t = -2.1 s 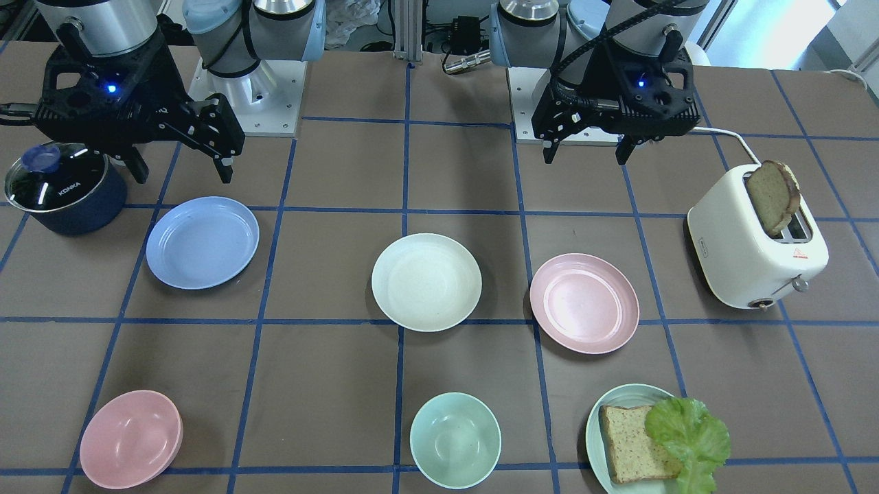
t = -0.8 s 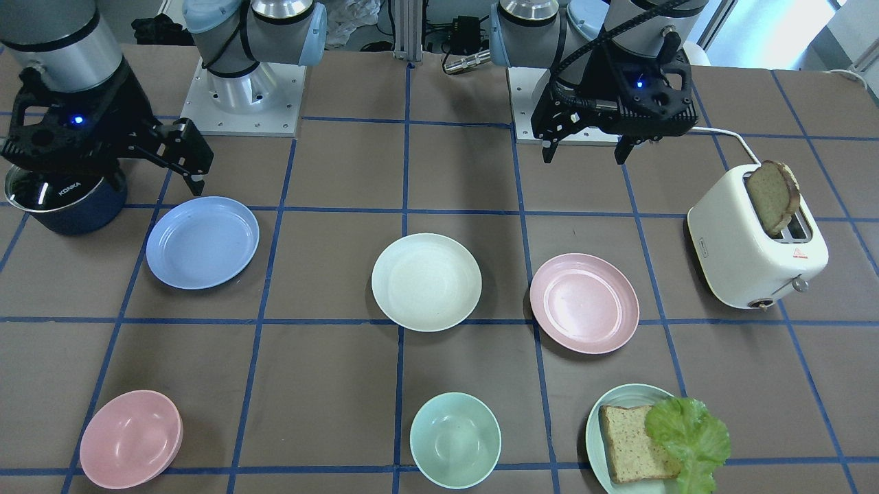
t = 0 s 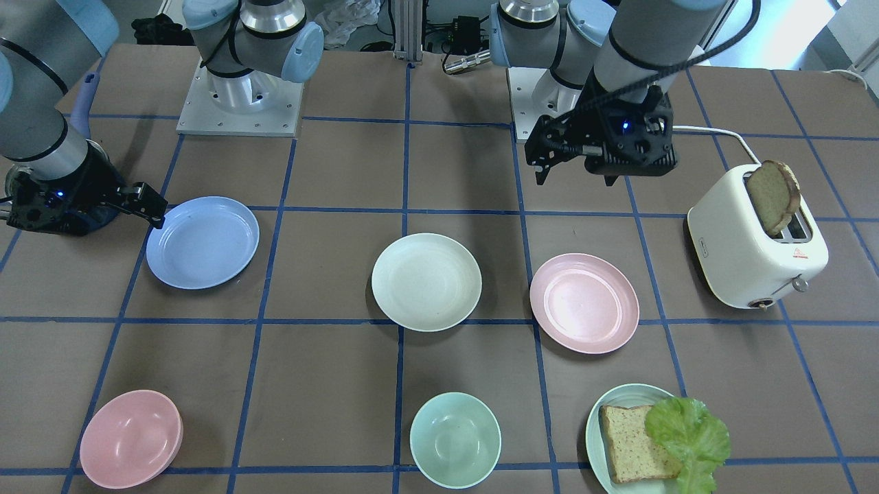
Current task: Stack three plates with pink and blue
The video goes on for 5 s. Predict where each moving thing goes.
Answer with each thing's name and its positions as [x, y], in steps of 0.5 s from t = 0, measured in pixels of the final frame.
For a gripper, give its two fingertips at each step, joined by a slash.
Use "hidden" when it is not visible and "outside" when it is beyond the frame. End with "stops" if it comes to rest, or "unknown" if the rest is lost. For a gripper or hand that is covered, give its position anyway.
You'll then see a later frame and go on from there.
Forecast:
blue plate: [202, 243] [202, 243] [202, 243] [202, 243] [202, 243] [196, 244] [184, 246] [173, 249] [182, 253] [193, 258] [218, 260]
pink plate: [584, 303] [584, 303] [584, 303] [577, 302] [567, 301] [538, 297] [491, 290] [445, 284] [432, 282] stops
robot's left gripper: [603, 182]/[541, 182] [573, 255]/[521, 254] [558, 285]/[516, 282] [539, 291]/[522, 289] [527, 291]/[524, 291] [471, 278]/[469, 278] [406, 269]/[404, 269] [391, 273]/[389, 273] [382, 270]/[380, 270] [397, 256]/[372, 254] [460, 241]/[404, 239]
robot's right gripper: [161, 224]/[108, 218] [175, 233]/[127, 229] [176, 238]/[134, 234] [172, 236]/[148, 233] [165, 234]/[155, 233] [159, 237]/[156, 236] [140, 236]/[137, 235] [124, 235]/[121, 235] [130, 241]/[127, 241] [126, 244]/[124, 244] [162, 245]/[159, 245]

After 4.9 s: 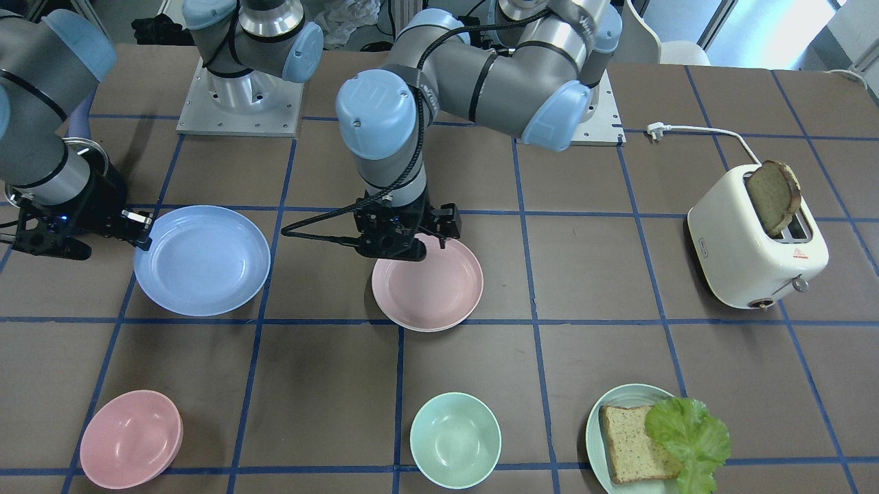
blue plate: [202, 261] [273, 259] [328, 265] [380, 271] [416, 276] [423, 280] stops
robot's left gripper: [439, 244]/[387, 240] [534, 214]/[468, 217] [585, 169]/[517, 175] [600, 157]/[533, 163] [602, 158]/[534, 164] [602, 159]/[534, 165] [602, 159]/[535, 165] [603, 160]/[535, 166] [603, 161]/[536, 166] [603, 165]/[535, 169] [597, 176]/[529, 178]
robot's right gripper: [148, 245]/[145, 245] [221, 240]/[219, 240] [317, 243]/[315, 243] [356, 252]/[354, 252] [368, 251]/[366, 251] [375, 258]/[373, 258] [384, 262]/[382, 261] [383, 266]/[373, 264] [357, 284]/[310, 276] [277, 261]/[213, 258] [244, 205]/[174, 207]

